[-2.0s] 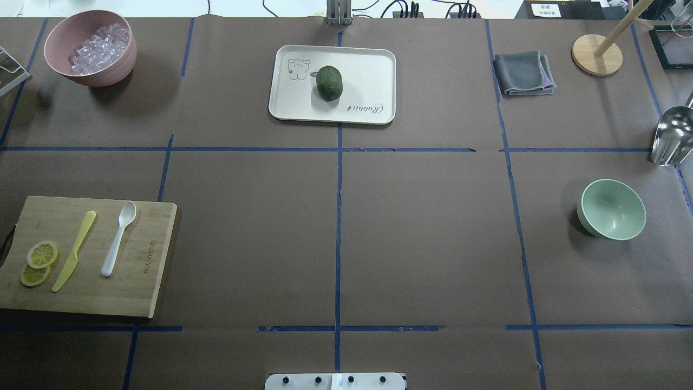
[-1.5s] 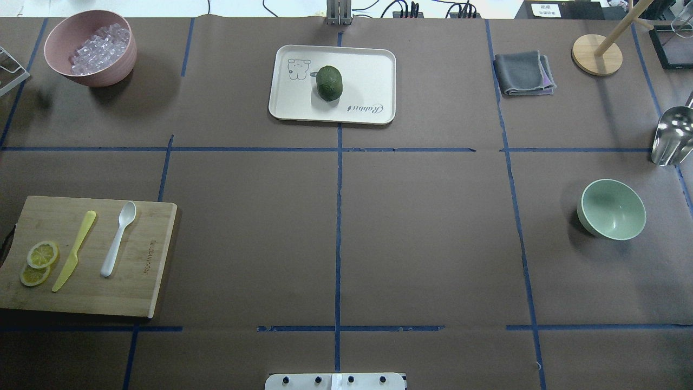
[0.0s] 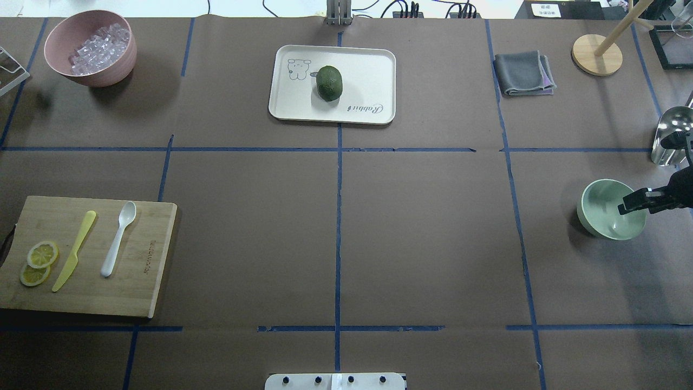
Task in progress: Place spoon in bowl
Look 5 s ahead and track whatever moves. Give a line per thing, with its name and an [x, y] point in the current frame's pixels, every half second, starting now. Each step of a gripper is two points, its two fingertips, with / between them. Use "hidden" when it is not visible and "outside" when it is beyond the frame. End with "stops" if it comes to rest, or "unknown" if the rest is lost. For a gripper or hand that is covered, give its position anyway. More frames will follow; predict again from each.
green bowl: [611, 209] [601, 205] [553, 174] [488, 149] [378, 182] [341, 199] [330, 206] stops
robot's right gripper: [618, 209]/[648, 208] [630, 208]/[633, 208] [607, 176]/[608, 176] [500, 159]/[502, 159] [397, 194]/[399, 195] [362, 215]/[364, 215] [351, 215]/[363, 219] [365, 175]/[406, 187] [457, 141]/[502, 145] [569, 132]/[613, 126] outside

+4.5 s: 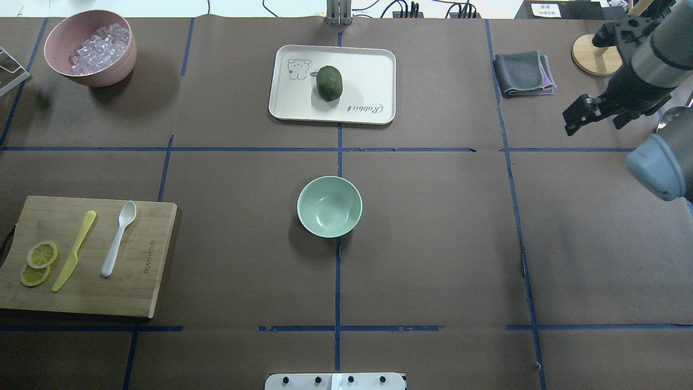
robot's left gripper: outside outside outside outside/[28, 139] [45, 175]/[87, 183] [75, 210]/[115, 220] [89, 224]/[124, 235] [97, 231]/[126, 240] [107, 232]/[130, 239] [116, 233]/[131, 237] [123, 234]/[128, 236]
robot's right gripper: [569, 132]/[613, 126] outside outside outside stops

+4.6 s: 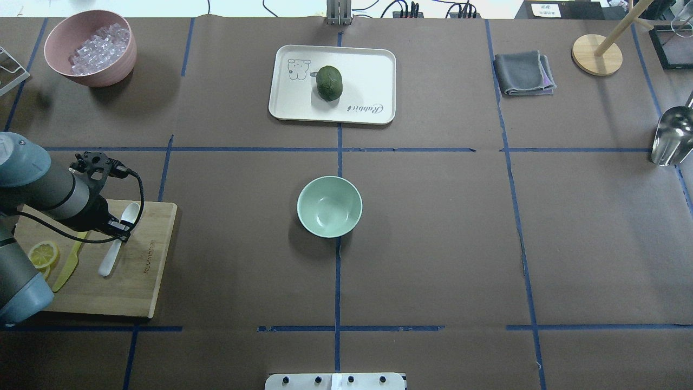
white spoon: [119, 238] [129, 238] [204, 227] [286, 217] [323, 228] [326, 226] stops
robot's left gripper: [117, 233]/[129, 237] [128, 234]/[134, 236] [187, 213]/[193, 214] [284, 212]/[290, 212] [322, 217]/[329, 218] [327, 215]/[333, 216] [325, 215]/[335, 216] [309, 205]/[347, 209] [266, 187]/[306, 194] [170, 154]/[208, 168] [41, 126]/[78, 145]

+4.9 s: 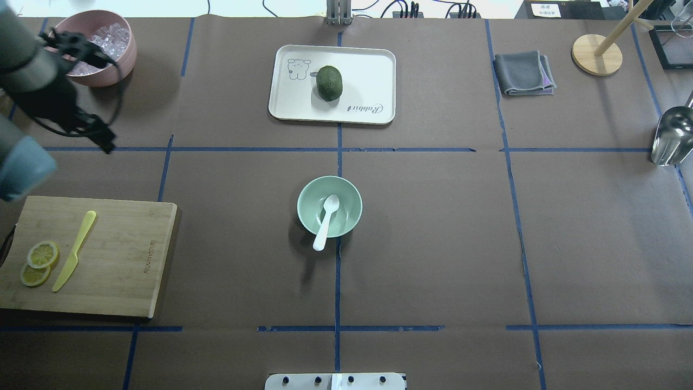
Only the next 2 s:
robot's left gripper: [58, 128]/[95, 147] outside outside outside outside

